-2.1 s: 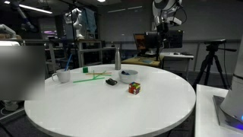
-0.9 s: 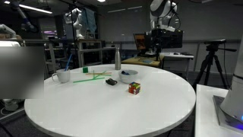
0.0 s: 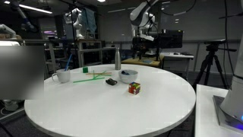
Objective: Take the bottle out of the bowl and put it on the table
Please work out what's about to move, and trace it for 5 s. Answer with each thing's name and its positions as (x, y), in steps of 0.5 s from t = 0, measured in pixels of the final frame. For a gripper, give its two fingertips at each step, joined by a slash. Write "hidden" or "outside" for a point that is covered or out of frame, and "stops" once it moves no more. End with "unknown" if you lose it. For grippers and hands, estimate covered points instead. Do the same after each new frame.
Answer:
gripper: (140, 60)/(135, 60) (132, 64)/(126, 65) (124, 70)/(117, 70) (125, 70)/(117, 71) (127, 69)/(119, 70) (127, 68)/(118, 69) (130, 68)/(121, 70) (132, 69)/(123, 70) (133, 70)/(124, 72) (134, 71)/(126, 73) (134, 71)/(126, 73)

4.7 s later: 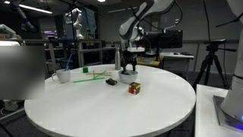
gripper: (134, 71)/(126, 73) (134, 71)/(126, 73) (134, 72)/(126, 73) (133, 72)/(125, 74) (131, 72)/(123, 74) (130, 72)/(122, 74) (131, 72)/(124, 74) (132, 73)/(124, 75) (132, 75)/(124, 77) (132, 76)/(125, 78) (131, 78)/(127, 79)

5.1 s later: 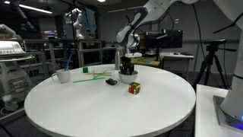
small blue bottle: (127, 75) (126, 71) (124, 67) (123, 63) (122, 62) (125, 63) (129, 64) (133, 64) (135, 64) (137, 65) (141, 65)
gripper: (131, 78)/(127, 79) (130, 76)/(126, 78) (127, 70)/(123, 71) (125, 62)/(120, 63) (123, 61)/(118, 61) (128, 65)/(123, 65) (132, 64)/(126, 65) (136, 66)/(129, 66) (138, 67)/(131, 67) (139, 66)/(133, 66) (145, 67)/(138, 67)

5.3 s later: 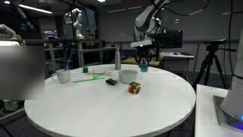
small blue bottle: (144, 66) (147, 67) (149, 66) (149, 66) (149, 66) (148, 67) (150, 66) (152, 65) (153, 65) stops
gripper: (147, 68)/(141, 68) (150, 68)/(144, 69) (152, 68)/(146, 69) (153, 68)/(146, 68) (151, 68)/(145, 68) (152, 68)/(145, 69) (154, 68)/(148, 69) (155, 66)/(149, 67) (156, 66)/(150, 66) stops

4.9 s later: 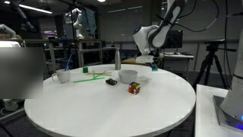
small blue bottle: (154, 66) (154, 66) (153, 67) (152, 70) (150, 70) (150, 69) (151, 70) (152, 71) stops
gripper: (157, 67)/(151, 67) (157, 67)/(151, 67) (156, 69)/(150, 69) (154, 72)/(149, 72) (152, 72)/(147, 71) (151, 72)/(146, 71) (153, 71)/(148, 70) stops

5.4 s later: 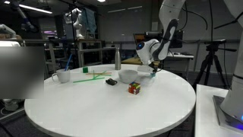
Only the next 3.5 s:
gripper: (155, 73)/(150, 72) (155, 73)/(150, 72) (155, 73)/(150, 72) (155, 73)/(150, 72) (155, 73)/(149, 72) (156, 73)/(148, 72) (156, 73)/(147, 71) (154, 64)/(145, 62)

